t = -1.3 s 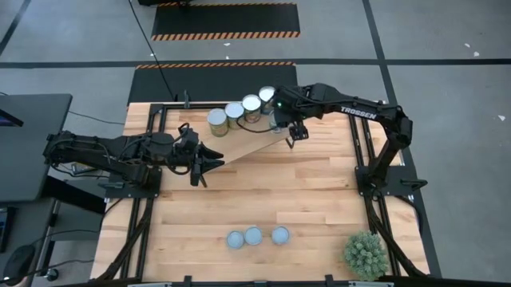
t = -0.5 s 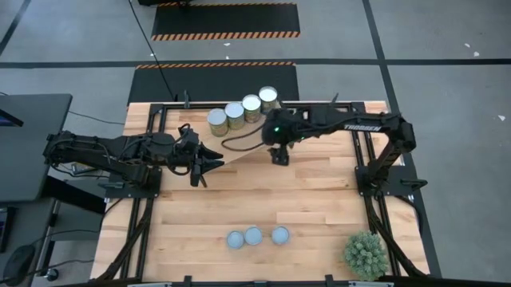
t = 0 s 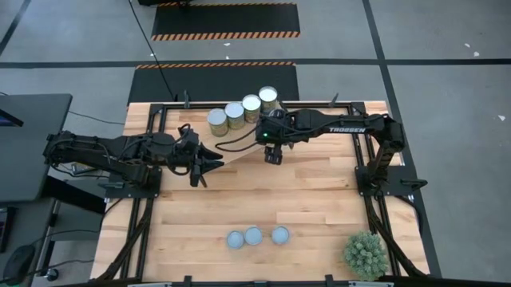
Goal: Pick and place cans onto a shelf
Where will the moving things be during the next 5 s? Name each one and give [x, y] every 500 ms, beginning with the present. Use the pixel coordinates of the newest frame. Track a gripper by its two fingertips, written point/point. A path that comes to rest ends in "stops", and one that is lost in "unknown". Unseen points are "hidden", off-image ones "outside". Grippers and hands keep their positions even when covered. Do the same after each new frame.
small blue-grey can: [280, 235] [280, 235] [280, 235] [280, 235] hidden hidden hidden hidden [279, 233] [277, 214] [273, 175]
robot's right gripper: [267, 147]/[270, 131] [272, 140]/[274, 124] [271, 170]/[271, 153] [269, 209]/[268, 190] [278, 237]/[274, 213] [274, 241]/[270, 218] [276, 246]/[271, 223] [279, 247]/[274, 225] [280, 244]/[276, 225] [279, 228]/[273, 213] [273, 181]/[270, 165]

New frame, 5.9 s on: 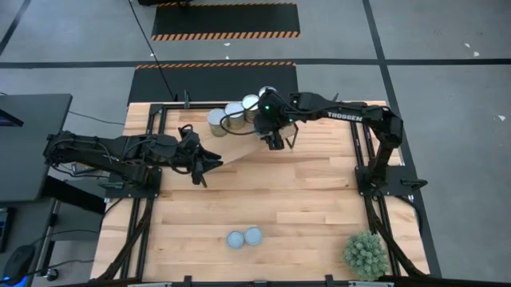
robot's left gripper: [222, 157]/[223, 162] [221, 157]/[223, 162] [222, 161]/[223, 166] [222, 161]/[223, 166] [223, 163]/[223, 168] [221, 182]/[220, 188] [229, 212]/[228, 219] [231, 232]/[230, 239] [238, 243]/[238, 251] [251, 243]/[251, 256] [260, 231]/[262, 244]
robot's right gripper: [261, 140]/[259, 125] [263, 144]/[259, 124] [263, 137]/[258, 117] [267, 133]/[261, 114] [269, 133]/[266, 112] [265, 159]/[264, 136] [267, 185]/[265, 163] [273, 211]/[272, 188] [278, 221]/[280, 199] [297, 234]/[300, 211] [319, 250]/[321, 227]

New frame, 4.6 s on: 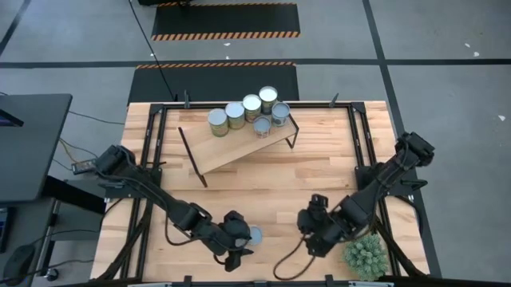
robot's left gripper: [252, 240]/[253, 253] [259, 227]/[261, 241] [256, 217]/[259, 240] [254, 220]/[256, 244] [253, 221]/[256, 244] [252, 224]/[256, 247] [252, 227]/[251, 252] [250, 221]/[250, 245] [257, 222]/[257, 245] [255, 224]/[256, 247] [257, 222]/[258, 238]
robot's right gripper: [302, 239]/[304, 216] [321, 253]/[323, 229] [316, 246]/[320, 223] [313, 244]/[317, 221] [314, 246]/[318, 223] [313, 253]/[316, 230] [319, 258]/[321, 234] [318, 256]/[321, 232] [318, 253]/[321, 229] [319, 252]/[322, 229] [321, 249]/[323, 226]

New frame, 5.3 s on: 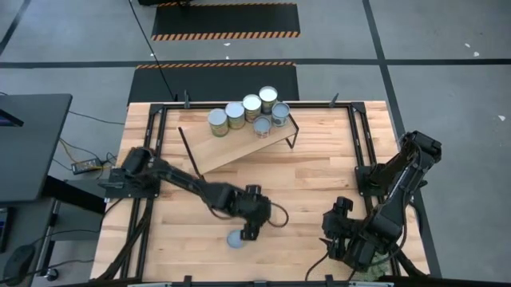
robot's left gripper: [264, 208]/[263, 224] [261, 164]/[259, 180] [250, 140]/[247, 155] [247, 130]/[245, 145] [248, 128]/[245, 145] [248, 128]/[247, 145] [248, 128]/[248, 144] [249, 125]/[248, 142] [247, 126]/[247, 143] [247, 126]/[246, 143] [248, 130]/[247, 147]
robot's right gripper: [320, 239]/[324, 215] [307, 211]/[314, 189] [299, 199]/[307, 179] [297, 197]/[306, 177] [296, 197]/[305, 177] [295, 197]/[304, 177] [294, 199]/[302, 179] [290, 190]/[298, 170] [257, 162]/[264, 142] [250, 159]/[255, 145] [248, 154]/[252, 139]

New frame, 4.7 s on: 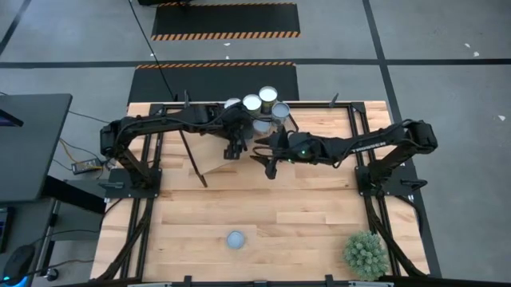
robot's right gripper: [250, 155]/[255, 141] [246, 153]/[250, 139] [244, 152]/[248, 138] [244, 153]/[247, 139] [245, 154]/[248, 140] [248, 153]/[252, 140] [277, 160]/[281, 147] [300, 158]/[304, 145] [305, 151]/[308, 137] [301, 145]/[303, 131] [300, 141]/[302, 128]

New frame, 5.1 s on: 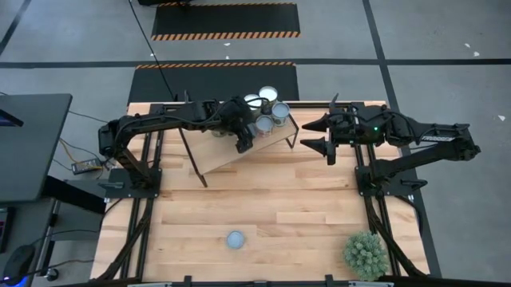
robot's left gripper: [249, 122]/[255, 137] [248, 123]/[255, 138] [249, 124]/[256, 139] [247, 123]/[256, 141] [250, 121]/[258, 140] [253, 126]/[260, 146] [255, 142]/[258, 158] [238, 150]/[241, 165] [238, 135]/[238, 152] [244, 137]/[244, 148] [246, 141]/[246, 145]
robot's right gripper: [300, 141]/[302, 127] [300, 141]/[302, 127] [300, 141]/[302, 127] [300, 141]/[302, 127] [300, 141]/[302, 127] [299, 141]/[302, 127] [299, 141]/[302, 127] [286, 143]/[285, 129] [274, 161]/[273, 149] [275, 155]/[275, 143] [276, 155]/[276, 143]

